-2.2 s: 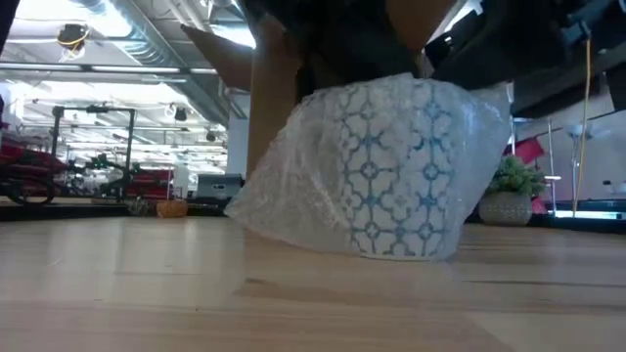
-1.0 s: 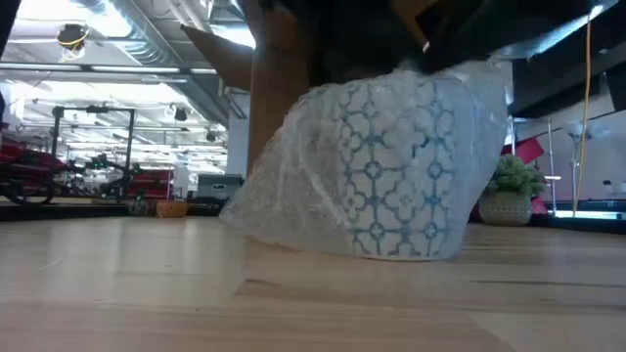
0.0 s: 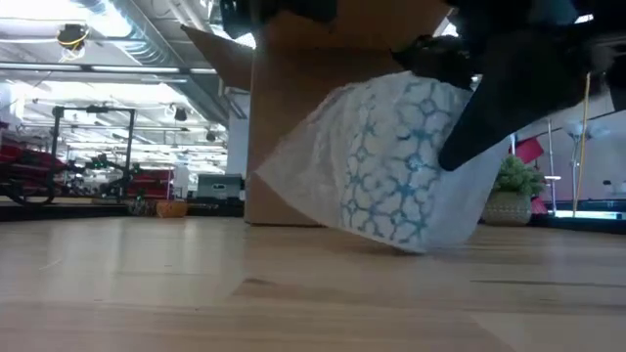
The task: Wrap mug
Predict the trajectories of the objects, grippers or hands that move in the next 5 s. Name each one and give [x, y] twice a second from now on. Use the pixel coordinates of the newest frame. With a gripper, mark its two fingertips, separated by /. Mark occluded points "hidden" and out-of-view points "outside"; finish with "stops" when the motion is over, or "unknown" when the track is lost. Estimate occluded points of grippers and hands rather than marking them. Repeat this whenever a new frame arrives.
white mug with blue pattern: [395, 164] [434, 122] hidden hidden hidden hidden hidden hidden hidden hidden hidden
clear bubble wrap: [389, 163] [430, 126] [435, 2] hidden hidden hidden hidden hidden hidden hidden hidden
brown cardboard box: [335, 115] [335, 115] [335, 115] [334, 115] [333, 115] [333, 115] [333, 115] [333, 115] [327, 115] [317, 123] [317, 125]
left gripper: [331, 22]/[321, 22] outside outside outside outside outside outside [279, 24]/[272, 27] [249, 5]/[245, 10] [209, 31]/[205, 37] [221, 49]/[217, 54]
right gripper: [443, 166]/[445, 122] [486, 133]/[479, 88] outside outside outside outside outside [416, 29]/[411, 24] [475, 39]/[477, 35] [491, 53]/[494, 57] [487, 49]/[490, 53]

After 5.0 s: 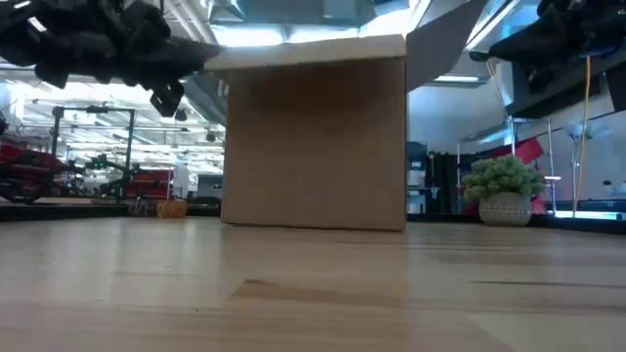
left gripper: [221, 49]/[217, 54] [190, 68]/[187, 73] [167, 83]/[165, 89] stops
right gripper: [487, 49]/[490, 53] [484, 80]/[487, 84] [488, 82]/[490, 87] [479, 99]/[481, 103] [484, 92]/[486, 96] [491, 85]/[493, 90] stops

